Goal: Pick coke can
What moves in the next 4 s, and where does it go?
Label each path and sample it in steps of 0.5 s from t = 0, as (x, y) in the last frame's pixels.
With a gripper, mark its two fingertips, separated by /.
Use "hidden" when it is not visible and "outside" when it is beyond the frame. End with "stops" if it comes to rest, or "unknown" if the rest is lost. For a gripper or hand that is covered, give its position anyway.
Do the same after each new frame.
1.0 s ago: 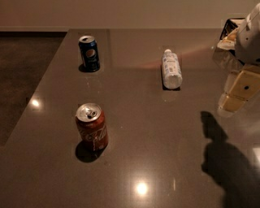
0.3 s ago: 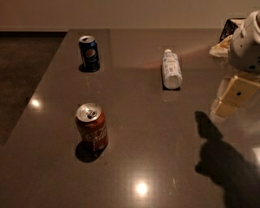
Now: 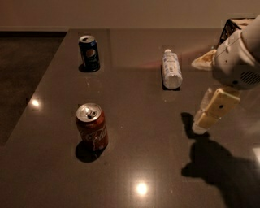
red Coca-Cola can: (92, 127) (92, 127) (92, 127) (92, 127) (92, 127) (92, 127) (91, 124) (92, 113) (98, 88)
robot gripper: (193, 64)/(198, 130) (167, 75)/(169, 136) (145, 79)/(143, 138) (129, 86)/(124, 147) (112, 90)/(106, 154) (98, 95)/(92, 150) (85, 110)/(82, 139) (87, 99)/(83, 127) (93, 72)/(90, 100)

